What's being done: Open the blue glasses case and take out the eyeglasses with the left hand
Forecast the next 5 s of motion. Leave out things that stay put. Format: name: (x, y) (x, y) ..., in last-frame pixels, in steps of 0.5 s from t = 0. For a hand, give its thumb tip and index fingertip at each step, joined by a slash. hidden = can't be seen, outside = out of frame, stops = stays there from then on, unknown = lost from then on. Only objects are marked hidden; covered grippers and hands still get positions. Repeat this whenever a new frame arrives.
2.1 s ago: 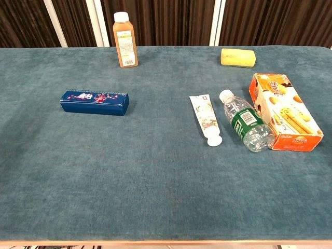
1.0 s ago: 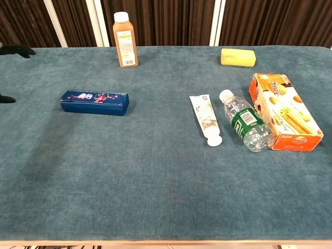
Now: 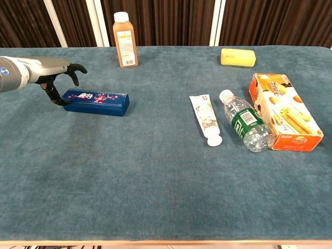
blue glasses case: (95, 102) (97, 102) (99, 102) (100, 102) (101, 99) (103, 96) (103, 98) (103, 98) (102, 99) (97, 102) (91, 112)
left robot hand: (70, 102)/(86, 72) (75, 101)/(91, 72) (80, 99)/(95, 76) (86, 95)/(100, 76) (90, 87)/(101, 70) (87, 83)/(98, 63) (81, 89)/(96, 62) (61, 97)/(81, 67) (60, 115)/(79, 93) (51, 125)/(69, 106) (58, 138)/(77, 118)

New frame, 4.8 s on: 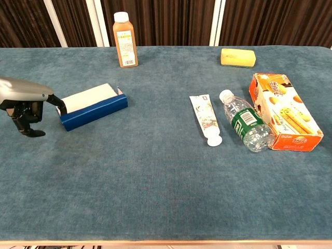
blue glasses case: (92, 106) (89, 122) (91, 131) (93, 132) (93, 132) (91, 135) (90, 138) stops
wire-rimmed eyeglasses: hidden hidden (107, 120) (108, 120) (108, 120) (103, 121) (98, 122) stops
left robot hand: (45, 134)/(64, 114) (77, 144)/(98, 124) (104, 140)/(123, 125) (97, 122)/(121, 98) (84, 120)/(106, 96) (64, 124)/(85, 104) (52, 121)/(71, 105) (69, 113)/(80, 103) (87, 112)/(91, 106) (89, 113)/(94, 107) (92, 113)/(96, 106)

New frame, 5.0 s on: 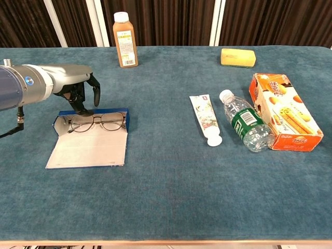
blue glasses case: (90, 138) (90, 138) (89, 137) (88, 134) (85, 120) (70, 112) (59, 116) (58, 110) (54, 112) (54, 111) (50, 110)
wire-rimmed eyeglasses: (97, 122) (97, 122) (97, 121) (96, 118) (92, 103) (75, 98) (65, 104) (63, 97) (59, 102) (58, 102) (52, 110)
left robot hand: (92, 113)/(96, 106) (94, 114)/(96, 108) (94, 114)/(97, 108) (94, 111)/(97, 105) (89, 95)/(93, 89) (72, 89)/(76, 82) (63, 94)/(67, 87) (61, 87)/(65, 80) (58, 89)/(62, 82) (58, 87)/(63, 80) (53, 85)/(58, 78)

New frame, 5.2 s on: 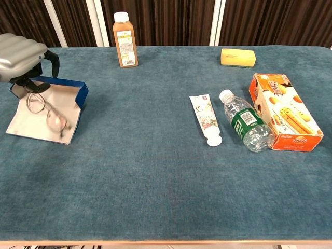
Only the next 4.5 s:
blue glasses case: (47, 109) (41, 114) (45, 117) stops
wire-rimmed eyeglasses: (48, 114) (32, 141) (32, 140) (32, 140) (32, 140) (32, 140) (32, 140) (31, 140) (43, 134) (83, 130)
left robot hand: (50, 85)/(55, 78) (45, 92)/(49, 84) (41, 102)/(51, 72) (42, 116)/(46, 105) (36, 133)/(39, 125) (32, 135)/(34, 128) (31, 135)/(32, 130) (32, 135)/(33, 133) (44, 130)/(45, 128) (82, 126)/(83, 124)

